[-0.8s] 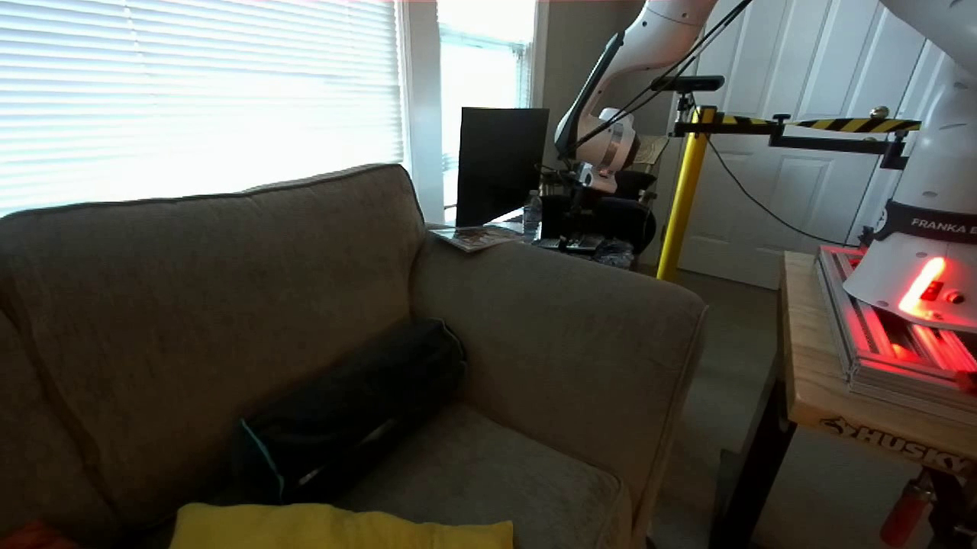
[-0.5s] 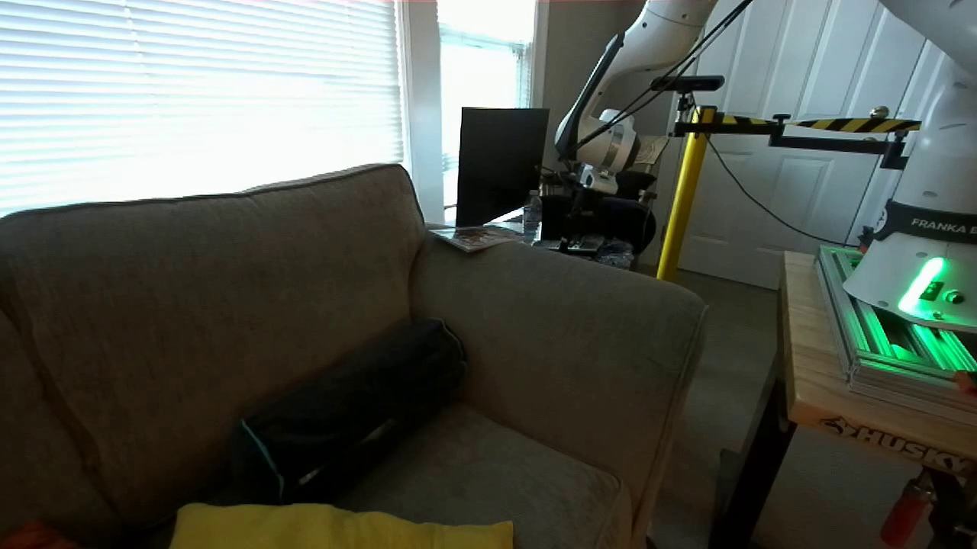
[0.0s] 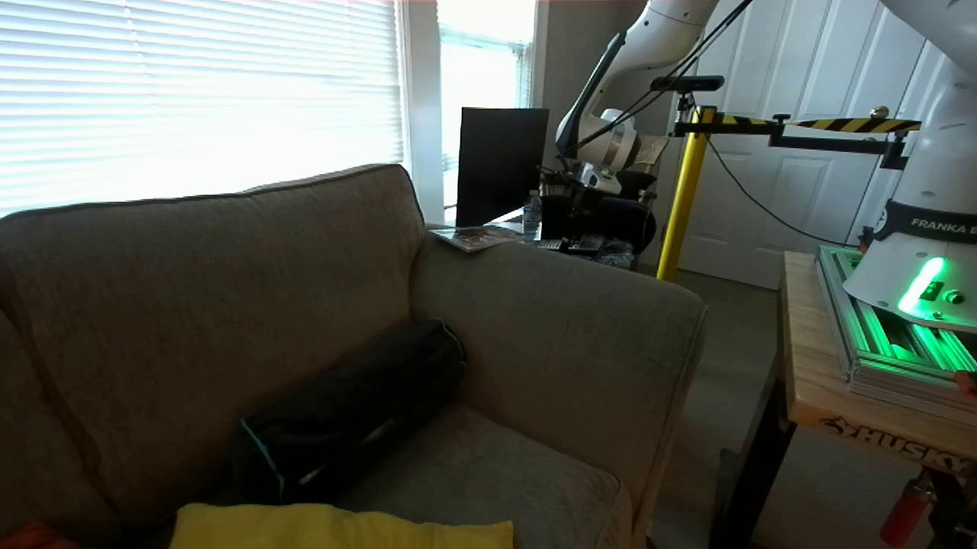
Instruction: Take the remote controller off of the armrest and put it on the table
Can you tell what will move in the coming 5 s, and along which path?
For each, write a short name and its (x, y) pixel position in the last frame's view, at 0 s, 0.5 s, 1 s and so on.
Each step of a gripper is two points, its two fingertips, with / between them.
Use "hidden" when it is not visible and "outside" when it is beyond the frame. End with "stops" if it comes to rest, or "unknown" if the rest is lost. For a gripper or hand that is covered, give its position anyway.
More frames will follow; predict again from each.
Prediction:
gripper: (564, 250)/(571, 248) (566, 243)/(571, 240) (565, 259)/(572, 256) (562, 272)/(570, 269) (559, 276)/(567, 273) (557, 264)/(570, 259) (583, 230)/(587, 223) (607, 185)/(597, 175) (613, 166)/(586, 157) (637, 160)/(602, 156) (642, 160)/(605, 157)

